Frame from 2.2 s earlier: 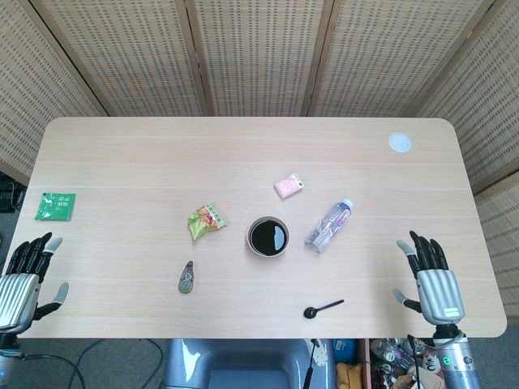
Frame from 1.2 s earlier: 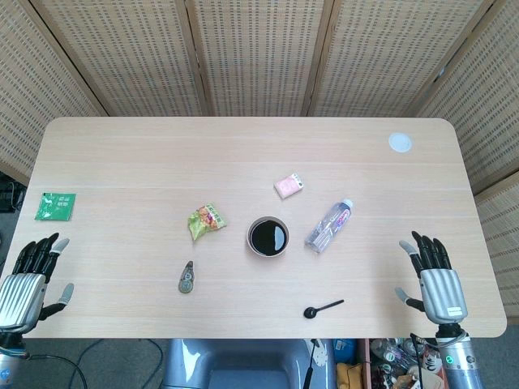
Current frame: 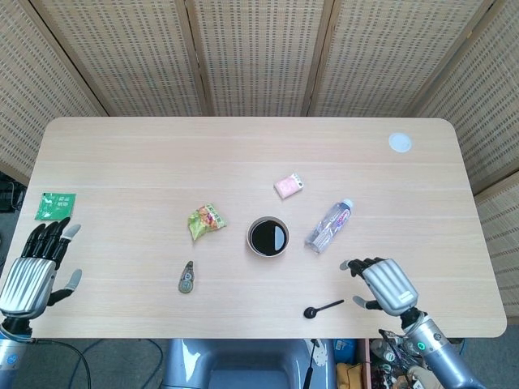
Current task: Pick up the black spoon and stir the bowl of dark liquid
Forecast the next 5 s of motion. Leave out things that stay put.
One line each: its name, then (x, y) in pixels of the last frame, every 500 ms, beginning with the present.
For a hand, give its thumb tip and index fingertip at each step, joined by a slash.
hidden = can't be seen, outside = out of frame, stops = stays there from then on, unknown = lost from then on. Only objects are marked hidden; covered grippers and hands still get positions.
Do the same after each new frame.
left robot hand: (79, 271)/(79, 225) (83, 264)/(83, 219) (86, 261)/(87, 216) (88, 261)/(89, 216) (89, 262)/(90, 217) (88, 263)/(89, 218) (87, 263)/(87, 218) stops
right robot hand: (354, 297)/(341, 267) (342, 298)/(332, 277) (339, 298)/(332, 287) (340, 300)/(335, 292) (342, 301)/(338, 296) (342, 302)/(338, 297) (341, 302)/(337, 298) (339, 303)/(336, 299) (338, 304)/(335, 300) (338, 301)/(335, 297) (337, 296)/(333, 292)

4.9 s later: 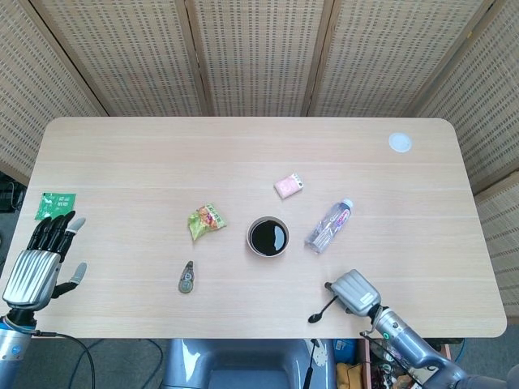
black spoon: (324, 309) (321, 297) (311, 269) (296, 244) (282, 236) (275, 229) (270, 230) (267, 234) (269, 233) hidden hidden
left robot hand: (84, 263)/(84, 219) (84, 263)/(84, 218) (84, 264)/(84, 219) (83, 265)/(83, 220) (80, 266)/(79, 222) (74, 269)/(72, 224) (71, 271)/(68, 226) (70, 272)/(66, 227) stops
right robot hand: (338, 299)/(334, 295) (334, 286)/(329, 282) (325, 258)/(319, 253) (310, 234)/(305, 228) (293, 227)/(288, 221) (281, 221)/(276, 216) (273, 225)/(268, 221) (268, 230)/(263, 226) (270, 229)/(266, 225) (265, 228)/(261, 224) (260, 230)/(255, 226)

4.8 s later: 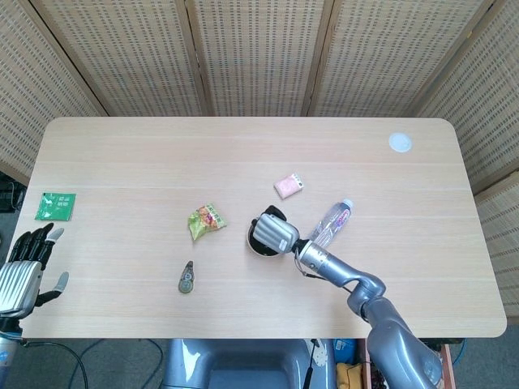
right robot hand: (260, 228)/(255, 224) (260, 233)/(255, 229) (263, 227)/(257, 223) (256, 225)/(251, 222) (262, 227)/(257, 223) (272, 225)/(268, 221) (268, 223)/(262, 219) (264, 227)/(258, 223) (268, 227)/(263, 223) (269, 222)/(264, 218) (263, 226)/(257, 222)

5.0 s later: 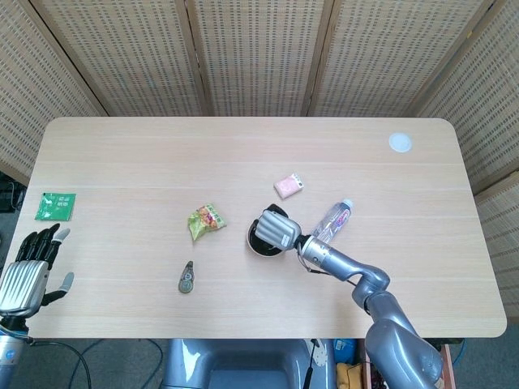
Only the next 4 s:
left robot hand: (72, 273)/(69, 229) (74, 273)/(71, 229) (76, 273)/(74, 229) (77, 272)/(75, 229) (73, 271)/(70, 227) (65, 272)/(61, 229) (63, 271)/(60, 228) (64, 278)/(61, 234) (66, 289)/(64, 244)
right robot hand: (263, 226)/(257, 222) (272, 229)/(266, 224) (273, 222)/(268, 216) (274, 219)/(268, 207) (282, 211)/(272, 190) (308, 211)/(294, 180) (343, 223)/(333, 185) (376, 242)/(371, 200) (395, 260)/(393, 217)

